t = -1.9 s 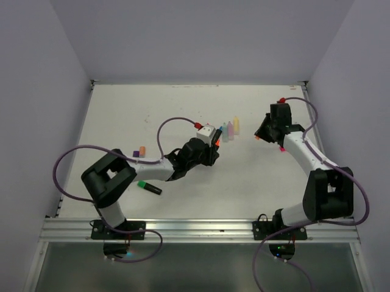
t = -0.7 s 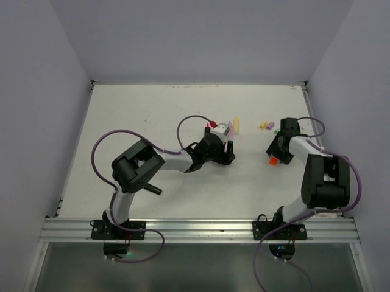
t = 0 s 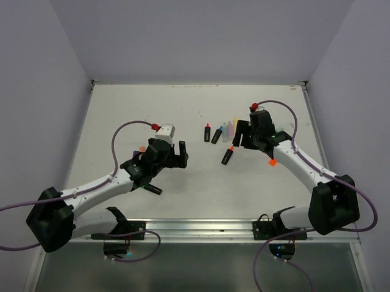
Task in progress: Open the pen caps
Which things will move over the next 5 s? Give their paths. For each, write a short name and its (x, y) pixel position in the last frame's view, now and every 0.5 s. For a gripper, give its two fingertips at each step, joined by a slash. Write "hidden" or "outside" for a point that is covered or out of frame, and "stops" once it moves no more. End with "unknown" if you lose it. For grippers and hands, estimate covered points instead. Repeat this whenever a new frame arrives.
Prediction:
black highlighter with green tip: (151, 188) (151, 188) (151, 188) (151, 188) (148, 190) hidden (201, 162) (203, 160) (202, 159) (204, 157) (207, 156)
bright green cap: (141, 184) hidden hidden hidden hidden hidden (204, 154) (205, 151) (205, 150) hidden hidden
robot's left gripper: (167, 153)/(187, 156) (146, 188)/(166, 178) (141, 199)/(157, 183) (141, 198)/(156, 182) (147, 192)/(150, 189) (159, 185)/(161, 184) (195, 168)/(198, 169) (203, 160)/(206, 161) (197, 158)/(210, 164) (201, 159)/(204, 161) (206, 156)/(211, 158)
robot's right gripper: (234, 142)/(248, 144) (225, 144)/(238, 145) (225, 144)/(238, 144) (225, 143)/(238, 144) (225, 144)/(238, 144) (224, 144)/(237, 145) (204, 147)/(213, 147) (200, 149)/(202, 149) (201, 150)/(202, 150) (199, 146)/(200, 147) (207, 142)/(209, 143)

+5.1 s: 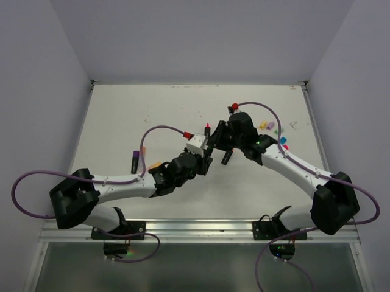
black highlighter with green tip: (207, 156) (209, 155) (212, 156) (217, 158) (218, 157) (218, 156) (217, 154) (215, 154) (215, 158) (216, 160) (216, 161)
robot's left gripper: (206, 156)/(211, 158) (208, 158)/(211, 160) (217, 163)/(218, 165) (212, 163)/(214, 165) (217, 167)/(220, 176) (221, 168)/(223, 172) (224, 165)/(224, 166) (219, 163)/(220, 164) (216, 161)/(218, 165) (218, 158)/(220, 164) (221, 160)/(221, 161)

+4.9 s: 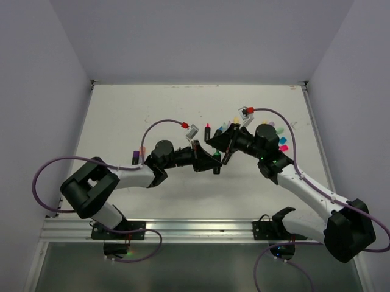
robot's left gripper: (221, 162)/(221, 162) (215, 158)/(216, 159) (219, 154)/(220, 155) (217, 151)/(218, 152) (214, 150)/(221, 154) (188, 139)/(205, 143) (152, 150)/(172, 147) (137, 157)/(154, 152) (138, 163)/(153, 159) (139, 164)/(153, 160) (146, 160)/(146, 159)
robot's right gripper: (207, 141)/(209, 141) (230, 136)/(233, 137) (268, 155)/(271, 157) (276, 167)/(278, 169) (272, 164)/(278, 167) (258, 152)/(274, 158) (221, 156)/(238, 155) (213, 159)/(229, 157) stops

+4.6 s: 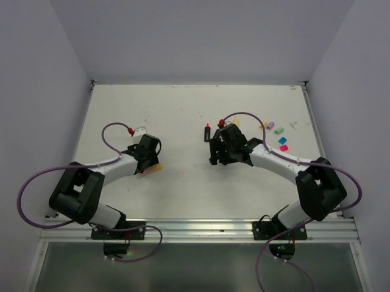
grey highlighter with orange tip: hidden hidden (171, 144) (181, 151) (185, 154) (187, 155) (186, 159) (186, 159) (194, 168) (203, 165) (211, 168)
pastel orange cap: hidden hidden (172, 135) (184, 142) (188, 147) hidden hidden hidden hidden (239, 143) (260, 165)
robot's left gripper: (140, 162)/(152, 159) (146, 160)/(147, 160) (161, 149)/(162, 149) (180, 156)/(181, 156) (186, 159)/(187, 159) (186, 157)/(193, 159) (190, 162)/(192, 163) (189, 161)/(193, 162) (198, 170)/(201, 172) (206, 168)/(209, 170) (212, 171)/(215, 172)
robot's right gripper: (211, 161)/(227, 159) (211, 161)/(227, 159) (206, 159)/(221, 157) (191, 152)/(203, 151) (183, 146)/(193, 147) (185, 146)/(187, 146) (183, 151)/(184, 151) (183, 149)/(186, 149) (207, 128)/(210, 128) (238, 140)/(241, 141) (258, 163)/(262, 165)

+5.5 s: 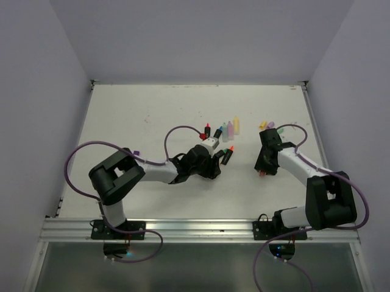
peach highlighter: hidden hidden hidden hidden (149, 172) (149, 172) (149, 173) hidden hidden hidden (189, 169)
robot's left gripper: (211, 168)/(220, 171) (193, 159)/(208, 164) (162, 182)/(174, 181) (157, 170)/(168, 168) (154, 153)/(169, 151) (141, 164)/(159, 161) (144, 171)/(159, 167) (150, 173)/(163, 168) (154, 172)/(156, 171) (172, 171)/(175, 171) (188, 169)/(191, 170)
robot's right gripper: (259, 170)/(266, 173) (255, 158)/(269, 163) (243, 154)/(257, 157) (238, 155)/(252, 158) (237, 158)/(251, 160) (235, 157)/(249, 160) (234, 157)/(247, 159) (234, 157)/(247, 159) (235, 157)/(248, 159) (224, 156)/(235, 157) (201, 160)/(210, 160)

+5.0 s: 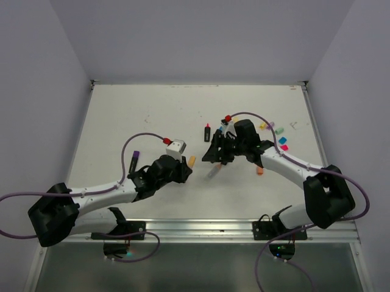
peach highlighter: (188, 169) (192, 170) (193, 170) (193, 170) (195, 170) (198, 175) (200, 180) (200, 183) (199, 187) stops
yellow-orange cap: (192, 161) (196, 162) hidden hidden hidden (239, 151) (247, 164) (252, 172) (254, 176) stops
robot's left gripper: (188, 169)/(191, 170) (193, 170)/(196, 171) (193, 169)/(199, 172) (193, 173)/(196, 175) (198, 168)/(202, 170) (194, 179)/(198, 181) (199, 183)/(203, 184) (200, 184)/(204, 186) (186, 172)/(199, 176) (136, 164)/(156, 158) (125, 172)/(144, 164)
robot's right gripper: (202, 159)/(211, 160) (192, 163)/(199, 163) (192, 162)/(194, 163) (190, 162)/(191, 162) (197, 155)/(199, 156) (229, 137)/(231, 139) (244, 167)/(247, 168) (249, 173)/(253, 175) (248, 172)/(257, 175) (241, 163)/(251, 166) (236, 163)/(245, 165)

